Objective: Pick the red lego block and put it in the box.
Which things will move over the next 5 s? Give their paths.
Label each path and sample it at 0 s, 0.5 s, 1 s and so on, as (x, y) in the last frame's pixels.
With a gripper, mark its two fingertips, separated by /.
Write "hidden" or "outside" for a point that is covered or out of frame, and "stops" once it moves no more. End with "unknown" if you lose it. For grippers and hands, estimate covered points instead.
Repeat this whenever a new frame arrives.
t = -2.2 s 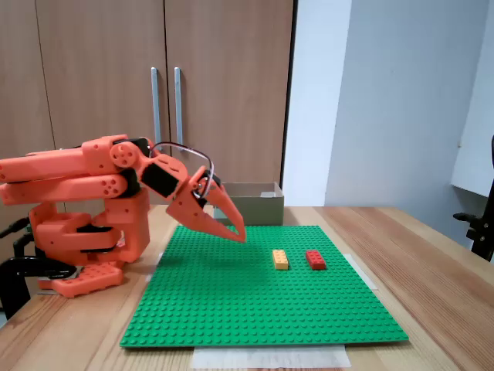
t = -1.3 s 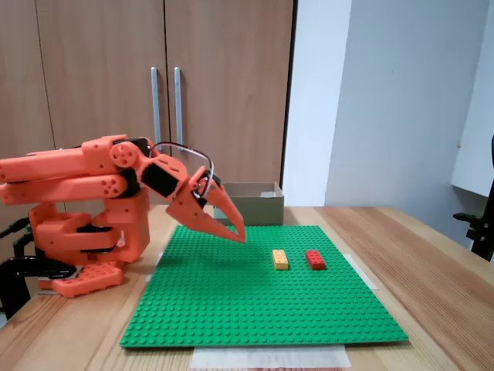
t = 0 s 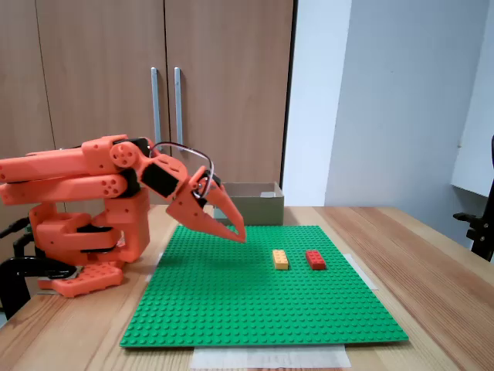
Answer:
gripper: (240, 253)/(240, 253) (240, 253)/(240, 253) (240, 253)/(240, 253) (240, 253)/(240, 253) (240, 253)/(240, 253) (240, 253)/(240, 253) (237, 250)/(237, 250) (232, 240)/(232, 240) (243, 220)/(245, 219) (261, 217)/(263, 217) (278, 227)/(290, 222)

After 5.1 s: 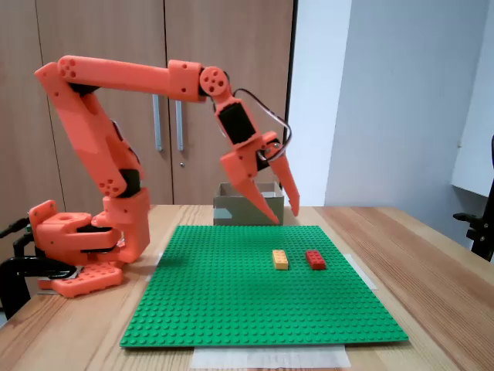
gripper: (283, 227)/(296, 221) (291, 226)/(306, 220) (294, 236)/(309, 230) (295, 246)/(311, 242) (299, 252)/(316, 248) (301, 260)/(319, 256) (304, 262)/(322, 258) (303, 267)/(322, 263) (307, 268)/(326, 264) (309, 268)/(327, 264) (307, 272)/(321, 269)

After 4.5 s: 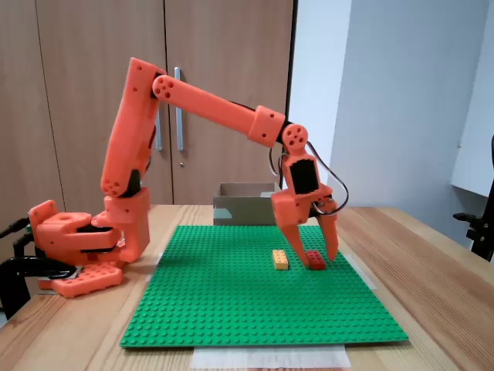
red lego block: (315, 260) (313, 260) (314, 260) (314, 260) (308, 246) (306, 226) (292, 193) (282, 164) (268, 149) (246, 145) (237, 147)
gripper: (309, 268)/(327, 264) (307, 272)/(321, 269) (309, 273)/(318, 271) (307, 273)/(316, 271) (306, 257)/(315, 255) (306, 235)/(314, 232) (294, 198)/(302, 194) (287, 162)/(294, 157) (272, 157)/(278, 152) (252, 150)/(257, 146) (236, 157)/(240, 153)

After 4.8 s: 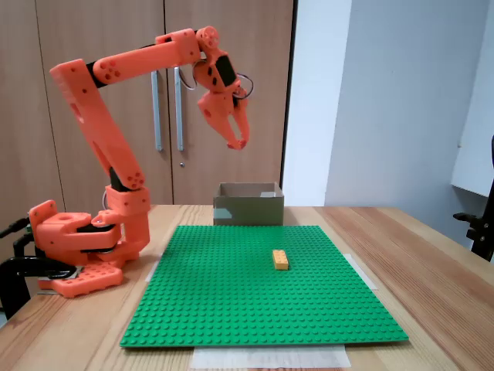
red lego block: (237, 144) (237, 151) (239, 159) (247, 171) (248, 176) (245, 180) (246, 186) (248, 192) hidden hidden hidden
gripper: (241, 150)/(245, 146) (236, 158)/(240, 154) (243, 165)/(247, 162) (250, 176)/(254, 173) (251, 182)/(256, 179) (248, 185)/(252, 183) (248, 195)/(253, 192) (250, 200)/(254, 198) (248, 202)/(255, 199) (249, 204)/(259, 199) (255, 194)/(265, 189)

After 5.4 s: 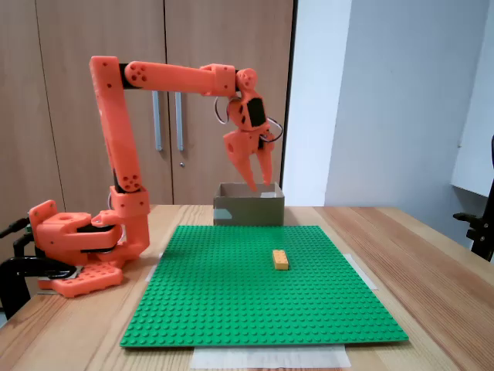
gripper: (257, 194)/(266, 189) (261, 187)/(270, 182) (273, 180)/(281, 173) (265, 174)/(269, 169) (249, 194)/(249, 194) (247, 239)/(247, 239) (241, 253)/(241, 253) stops

